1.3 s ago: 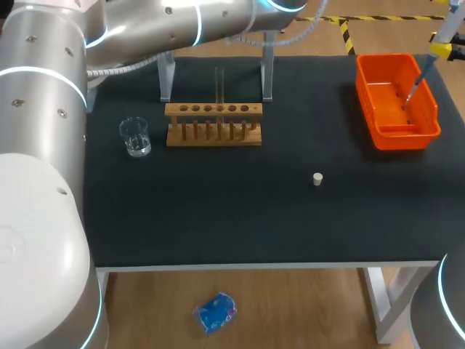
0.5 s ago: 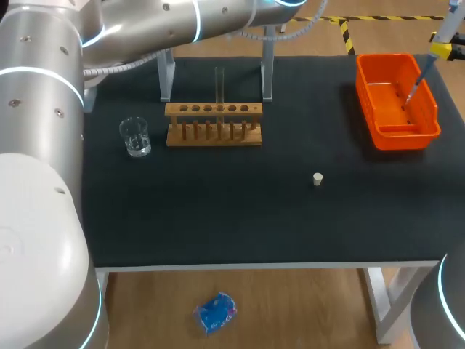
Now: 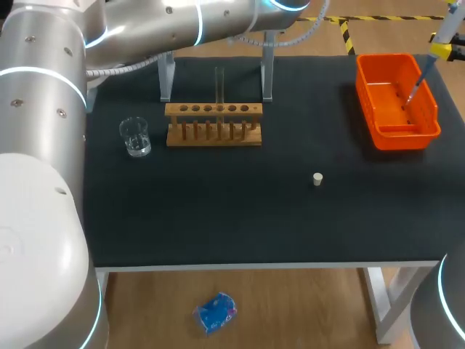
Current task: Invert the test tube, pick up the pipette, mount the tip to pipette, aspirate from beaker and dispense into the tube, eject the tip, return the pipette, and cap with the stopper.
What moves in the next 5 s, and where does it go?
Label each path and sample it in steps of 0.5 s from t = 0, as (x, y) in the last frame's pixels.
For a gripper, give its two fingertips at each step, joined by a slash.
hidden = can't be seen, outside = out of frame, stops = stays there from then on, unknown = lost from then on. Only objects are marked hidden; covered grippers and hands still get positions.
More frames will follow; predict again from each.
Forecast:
clear pipette tip: (411, 95) (405, 108) (398, 122) (392, 132) stops
robot's left gripper: outside outside (458, 6)/(458, 6) outside outside outside/(436, 9) (399, 16)/(412, 44) (393, 22)/(408, 52) (377, 43)/(391, 75) (332, 69)/(346, 102) (316, 68)/(328, 99)

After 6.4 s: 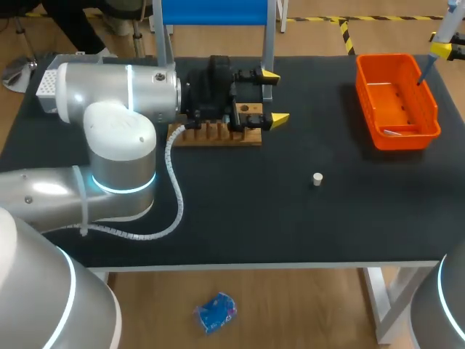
grey and blue pipette: (443, 38) (438, 41) (407, 69) (388, 80) (363, 91) (327, 102) (291, 103) (281, 103) (279, 108) (278, 106) (280, 104)
robot's right gripper: (428, 44)/(428, 37) (423, 50)/(422, 42) (389, 86)/(388, 78) (367, 96)/(366, 87) (361, 103)/(360, 94) (309, 120)/(306, 111) (274, 122)/(271, 114) (264, 122)/(262, 113) (264, 127)/(261, 118) (263, 124)/(261, 115) (266, 121)/(264, 111)

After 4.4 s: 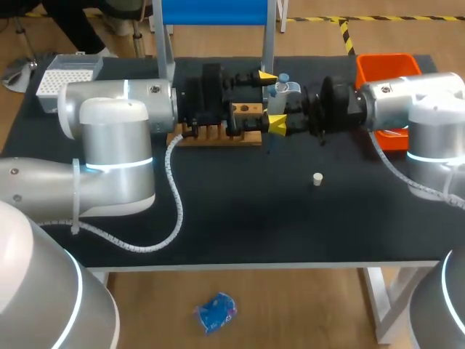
grey and blue pipette: (278, 108) (280, 104) (280, 104) (279, 103) (279, 103) (278, 103) (278, 103) (278, 103) (277, 103) (277, 103) (238, 101)
robot's left gripper: (278, 81)/(286, 115) (278, 81)/(286, 115) (279, 86)/(285, 110) (279, 86)/(285, 110) (281, 94)/(283, 103) (281, 93)/(283, 103) (281, 93)/(283, 103) (281, 93)/(283, 103) (281, 93)/(283, 103) (279, 94)/(281, 103) (232, 92)/(236, 101)
robot's right gripper: (263, 126)/(261, 116) (265, 121)/(263, 112) (266, 122)/(264, 112) (264, 121)/(262, 112) (264, 120)/(262, 110) (269, 128)/(262, 99) (277, 129)/(269, 96) (288, 126)/(283, 93) (317, 145)/(313, 113) (319, 148)/(314, 116) (319, 148)/(314, 116)

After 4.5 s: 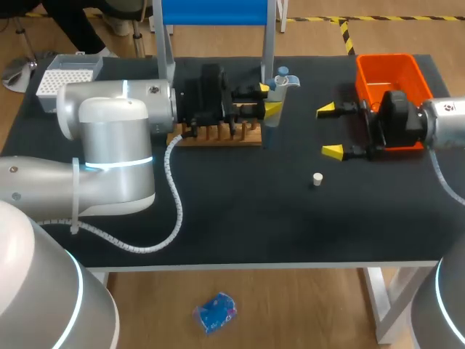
grey and blue pipette: (277, 103) (238, 101) (201, 98) (174, 85) (147, 72) (126, 61) (116, 52) (111, 30) (132, 17) (152, 9) (160, 7)
robot's left gripper: (279, 94)/(281, 103) (232, 92)/(236, 101) (204, 92)/(210, 101) (175, 71)/(182, 79) (121, 52)/(129, 58) (123, 50)/(132, 57) (116, 44)/(125, 51) (105, 22)/(113, 29) outside/(135, 4) outside/(160, 3) outside

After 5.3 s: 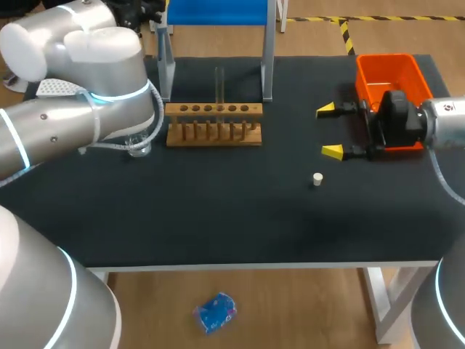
grey and blue pipette: (162, 7) (165, 6) (165, 8) (170, 12) (174, 15) (178, 18) hidden hidden hidden hidden (180, 26)
robot's left gripper: outside outside outside outside outside outside (171, 4)/(180, 6) (172, 8)/(181, 11) (174, 14)/(183, 16) (163, 6)/(190, 13) outside/(186, 6)

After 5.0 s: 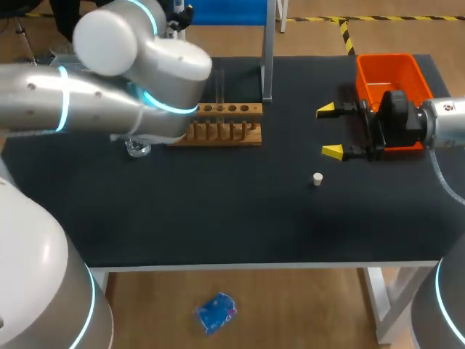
robot's left gripper: outside/(186, 6) outside/(181, 14) (143, 4)/(170, 25) (148, 8)/(167, 35) (155, 36)/(167, 63) (174, 42)/(187, 65) stops
robot's right gripper: (319, 148)/(314, 116) (319, 148)/(314, 116) (319, 148)/(314, 116) (319, 148)/(314, 116) (319, 148)/(314, 116) (319, 148)/(314, 116) (319, 148)/(314, 116) (319, 150)/(315, 118) (328, 172)/(324, 143) (329, 182)/(325, 154) (321, 190)/(318, 164)

